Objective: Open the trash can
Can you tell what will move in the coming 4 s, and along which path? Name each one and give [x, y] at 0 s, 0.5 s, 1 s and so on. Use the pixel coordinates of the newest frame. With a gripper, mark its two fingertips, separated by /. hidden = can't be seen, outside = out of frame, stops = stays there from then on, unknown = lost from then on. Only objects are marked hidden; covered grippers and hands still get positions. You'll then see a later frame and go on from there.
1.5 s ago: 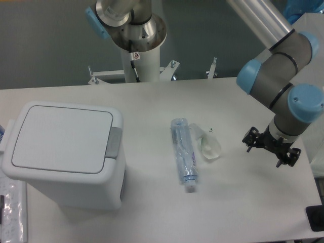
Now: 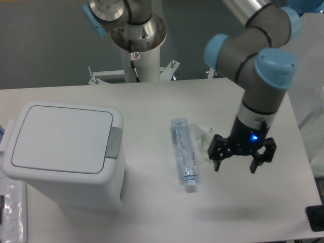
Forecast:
white trash can lid: [62, 139] [62, 139] [62, 139] [62, 139] [62, 139] [49, 133] [20, 119] [17, 117] [17, 117]
gripper: [251, 171]/[217, 169] [221, 167]/[185, 165] [186, 165]/[148, 159] [174, 156]/[136, 149] [155, 150]/[117, 142] [155, 154]/[119, 146] [157, 153]/[119, 145] [215, 160]/[178, 150] [262, 159]/[230, 145]

